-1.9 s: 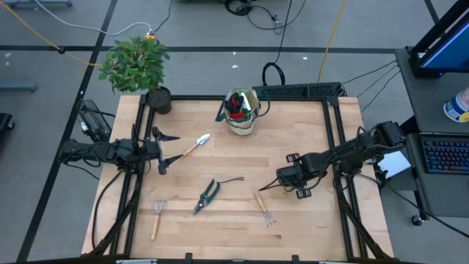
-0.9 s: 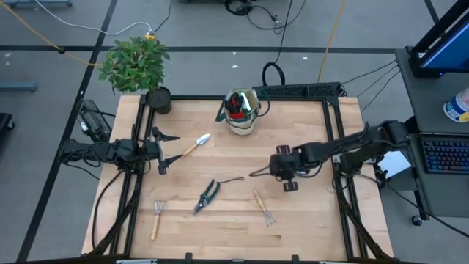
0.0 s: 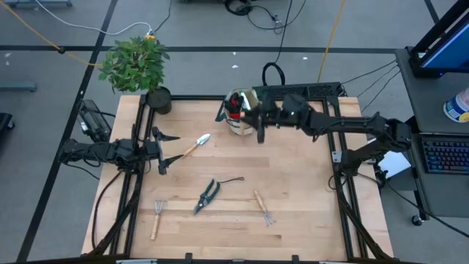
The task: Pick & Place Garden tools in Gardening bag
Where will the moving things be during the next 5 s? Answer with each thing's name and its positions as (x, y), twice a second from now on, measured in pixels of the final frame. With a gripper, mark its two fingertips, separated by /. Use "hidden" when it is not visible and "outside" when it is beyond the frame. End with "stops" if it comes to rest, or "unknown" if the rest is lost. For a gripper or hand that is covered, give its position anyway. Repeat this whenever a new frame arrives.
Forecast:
narrow wooden-handled spade: (242, 126) (249, 92) (255, 81) (257, 84) (256, 86) (254, 87) (248, 98) (246, 103) stops
robot's right gripper: (238, 117)/(238, 114) (249, 80)/(250, 77) (262, 66)/(265, 64) (264, 69)/(267, 68) (263, 70)/(265, 70) (258, 73)/(260, 72) (254, 77)/(257, 77) (251, 79)/(254, 78) (250, 79)/(254, 78) (250, 79)/(254, 78) (263, 78)/(267, 77)

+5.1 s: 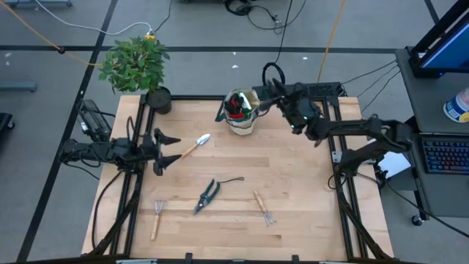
robot's left gripper: (181, 140)/(182, 156) (182, 143)/(181, 155) (183, 148)/(180, 163) (183, 151)/(179, 166) (183, 153)/(179, 168) (184, 154)/(180, 170) stops
robot's right gripper: (268, 80)/(272, 79) (282, 97)/(285, 95) (270, 133)/(271, 128) (264, 159)/(264, 154) (269, 185)/(268, 180) (264, 200)/(263, 195) (255, 204)/(255, 199) (253, 201)/(254, 195) (258, 202)/(262, 195) (259, 199)/(263, 195) (255, 198)/(260, 195)

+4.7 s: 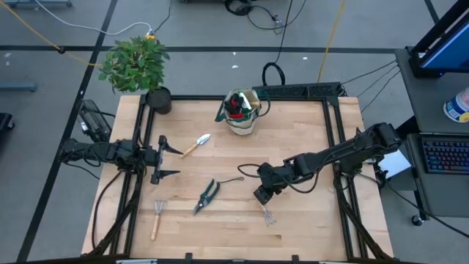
wooden-handled hand rake: (264, 208) (264, 208) (262, 209) (261, 209) (262, 203) (263, 204) (263, 203) (263, 202) (262, 201) (253, 178) (243, 154)
robot's right gripper: (258, 197)/(262, 194) (255, 196)/(260, 194) (255, 197)/(260, 195) (252, 200)/(257, 197) (254, 195)/(260, 192) (258, 190)/(261, 189) (258, 188)/(261, 187) (264, 187)/(267, 186) (264, 186)/(266, 185) (248, 175)/(250, 173) (234, 150)/(235, 148)

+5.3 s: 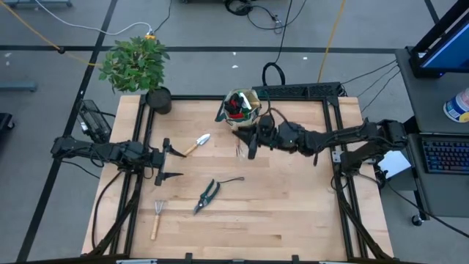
wooden-handled hand rake: (237, 140) (243, 105) (242, 98) (238, 99) (238, 99) (239, 98) (239, 102) stops
robot's right gripper: (233, 130)/(234, 128) (242, 94)/(244, 93) (241, 88)/(242, 86) (235, 90)/(237, 89) (237, 88)/(238, 87) (238, 90)/(240, 89) (233, 99)/(234, 97) (233, 99)/(235, 97) (235, 100)/(237, 98) (238, 96)/(240, 94) (239, 94)/(241, 92)

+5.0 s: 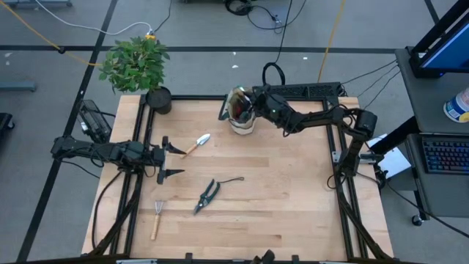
robot's left gripper: (186, 154)/(185, 170) (186, 150)/(186, 167) (186, 150)/(186, 167) (186, 150)/(186, 167) (186, 150)/(186, 167) (186, 147)/(186, 164) (183, 142)/(182, 159) (182, 137)/(182, 151) (193, 143)/(195, 158) (192, 148)/(199, 159) (197, 147)/(205, 154)
robot's right gripper: (239, 94)/(241, 92) (239, 97)/(241, 96) (242, 98)/(244, 95) (241, 98)/(244, 95) (239, 97)/(244, 93) (237, 93)/(238, 92) (241, 96)/(241, 96) (253, 96)/(253, 96) (263, 97)/(263, 97) stops

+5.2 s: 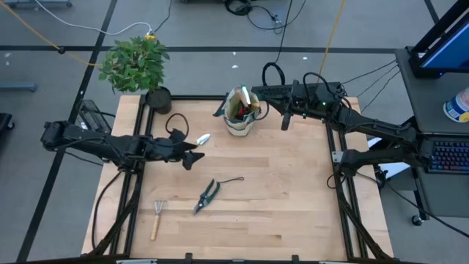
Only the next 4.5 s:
wide wooden-handled trowel: (195, 146) (195, 146) (195, 146) (195, 146) (195, 146) (195, 146) (196, 149) (211, 150) (221, 150) (226, 152)
robot's left gripper: (197, 145)/(204, 153) (190, 141)/(200, 150) (184, 146)/(194, 155) (179, 148)/(189, 158) (177, 150)/(187, 160) (181, 155)/(185, 160) (185, 159)/(186, 160) (197, 161)/(198, 162) (209, 162)/(210, 163) (213, 167)/(215, 168)
robot's right gripper: (265, 99)/(265, 99) (265, 99)/(265, 99) (265, 99)/(265, 99) (265, 99)/(265, 99) (265, 99)/(265, 99) (265, 99)/(265, 99) (265, 99)/(265, 99) (262, 113)/(262, 113) (260, 133)/(259, 131) (251, 158)/(251, 148)

